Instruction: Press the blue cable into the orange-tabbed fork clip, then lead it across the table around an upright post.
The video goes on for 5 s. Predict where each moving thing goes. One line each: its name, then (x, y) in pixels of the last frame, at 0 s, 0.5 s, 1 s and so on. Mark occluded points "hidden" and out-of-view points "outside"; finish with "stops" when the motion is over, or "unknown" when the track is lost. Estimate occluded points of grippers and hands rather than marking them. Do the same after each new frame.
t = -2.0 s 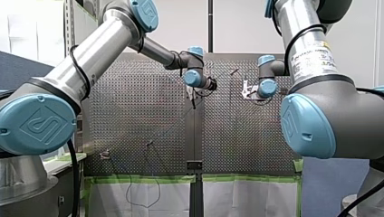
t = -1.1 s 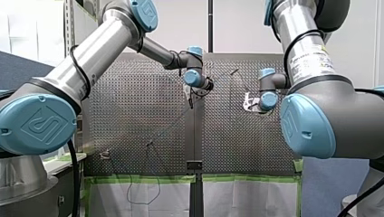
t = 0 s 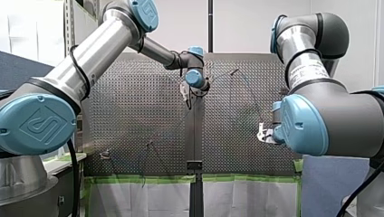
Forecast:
blue cable: (179, 125) (186, 122) (190, 119) stops
robot's left gripper: (206, 86) (206, 86) (206, 86) (206, 86) (207, 87) (203, 90) (207, 93) (208, 93) (213, 74) (225, 62) (230, 66)
robot's right gripper: (278, 139) (291, 149) (296, 150) (295, 152) (293, 154) (292, 154) stops

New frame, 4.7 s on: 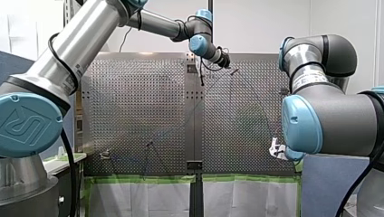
robot's left gripper: (228, 62) (229, 66) (229, 65) (225, 66) (224, 66) (222, 66) (221, 66) (221, 66) (221, 67) (217, 59) (213, 47)

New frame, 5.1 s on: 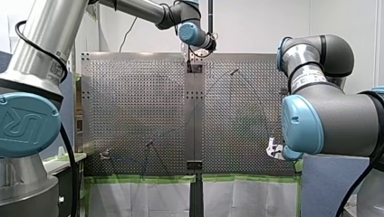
robot's left gripper: (213, 44) (208, 31) (203, 35) (203, 44) (201, 58) (197, 74) (192, 89) (188, 98) (185, 113) (184, 111) (173, 118)

